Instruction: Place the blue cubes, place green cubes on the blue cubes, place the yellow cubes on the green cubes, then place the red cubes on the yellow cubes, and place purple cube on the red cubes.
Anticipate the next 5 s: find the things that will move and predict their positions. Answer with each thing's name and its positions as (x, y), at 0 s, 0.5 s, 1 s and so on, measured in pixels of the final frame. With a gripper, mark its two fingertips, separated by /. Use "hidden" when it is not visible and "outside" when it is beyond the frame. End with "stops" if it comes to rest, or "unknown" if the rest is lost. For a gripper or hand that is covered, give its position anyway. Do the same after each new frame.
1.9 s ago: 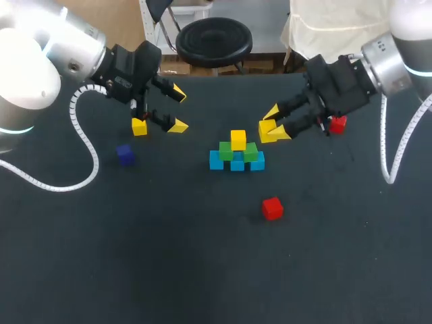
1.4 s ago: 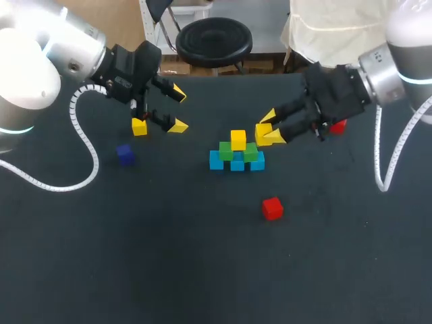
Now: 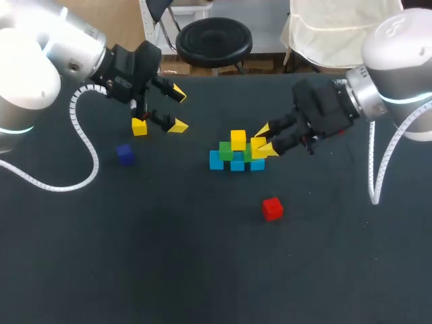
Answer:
yellow cube: (259, 148) (258, 146) (258, 144) (257, 143) (256, 143) (255, 143) (255, 142) stops
robot's right gripper: (260, 151)/(258, 140) (259, 151)/(258, 140) (259, 148)/(258, 137) (258, 146)/(257, 135) (257, 146)/(255, 136) (256, 147)/(255, 136) (256, 145)/(254, 134) stops

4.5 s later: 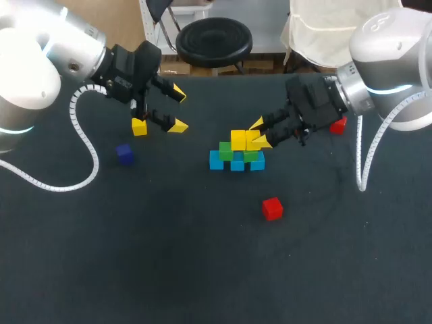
robot's left gripper: (183, 99)/(184, 127) (183, 99)/(184, 127) (183, 99)/(184, 127) (183, 99)/(184, 127) (183, 99)/(184, 127) (183, 99)/(184, 127) (183, 99)/(184, 127) (183, 99)/(184, 127) (181, 99)/(182, 128) (158, 99)/(159, 127) (155, 97)/(156, 123)
robot's right gripper: (254, 143)/(252, 133) (254, 144)/(252, 134) (255, 149)/(252, 128) (262, 151)/(259, 121) (276, 149)/(272, 117) (284, 152)/(281, 118) (294, 152)/(285, 118) stops

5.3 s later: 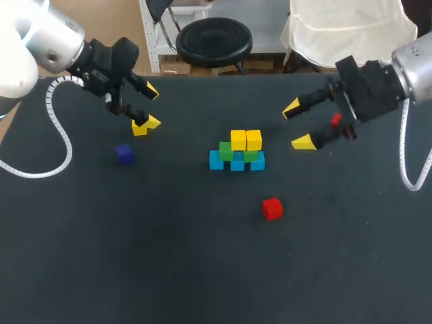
robot's right gripper: (293, 145)/(286, 116) (285, 137)/(284, 133) (278, 139)/(278, 139) (273, 144)/(273, 143) (269, 146)/(269, 145) (267, 146)/(267, 146) (266, 147)/(266, 146) (272, 139)/(272, 139) (270, 138)/(270, 138) (268, 141)/(268, 141) (266, 143)/(265, 143)

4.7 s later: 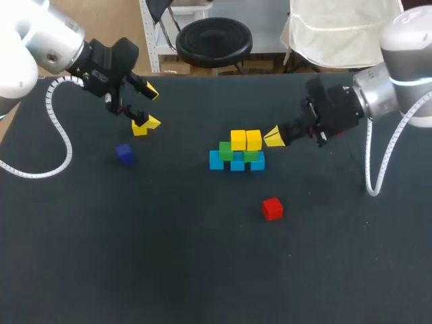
robot's right gripper: (266, 142)/(266, 142) (265, 143)/(265, 143) (265, 144)/(264, 144) (264, 144)/(264, 144) (265, 144)/(265, 144) (270, 140)/(270, 140) (265, 141)/(265, 141) (262, 140)/(262, 140) (267, 138)/(267, 138) (275, 134)/(274, 126) (280, 143)/(274, 115)

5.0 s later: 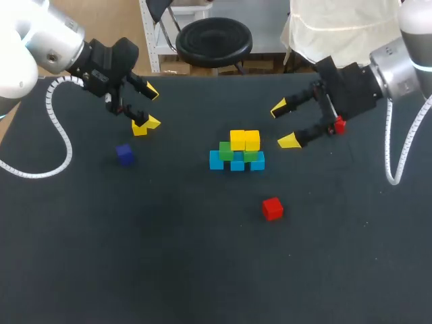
robot's left gripper: (155, 97)/(156, 124) (155, 97)/(156, 124) (155, 97)/(156, 124) (155, 97)/(156, 124) (155, 97)/(156, 124) (144, 97)/(147, 123) (144, 100)/(146, 125) (133, 110)/(134, 133) (134, 113)/(137, 135) (135, 114)/(138, 135) (138, 117)/(139, 135)
robot's right gripper: (280, 143)/(274, 115) (286, 140)/(278, 112) (287, 141)/(278, 113) (287, 141)/(278, 113) (298, 126)/(288, 99) stops

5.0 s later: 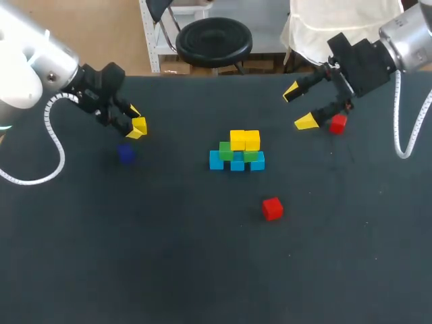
yellow cube: (139, 126) (148, 124) (158, 122) (168, 126) (171, 125) (180, 128) (198, 136) (213, 140) (218, 138) (221, 138) (222, 138)
robot's left gripper: (138, 117)/(139, 135) (141, 120)/(141, 128) (157, 115)/(157, 123) (167, 121)/(166, 129) (166, 121)/(166, 130) (187, 111)/(188, 120) (205, 128)/(207, 139) (211, 132)/(212, 142) (216, 133)/(217, 142) (220, 132)/(221, 140) (221, 131)/(221, 140)

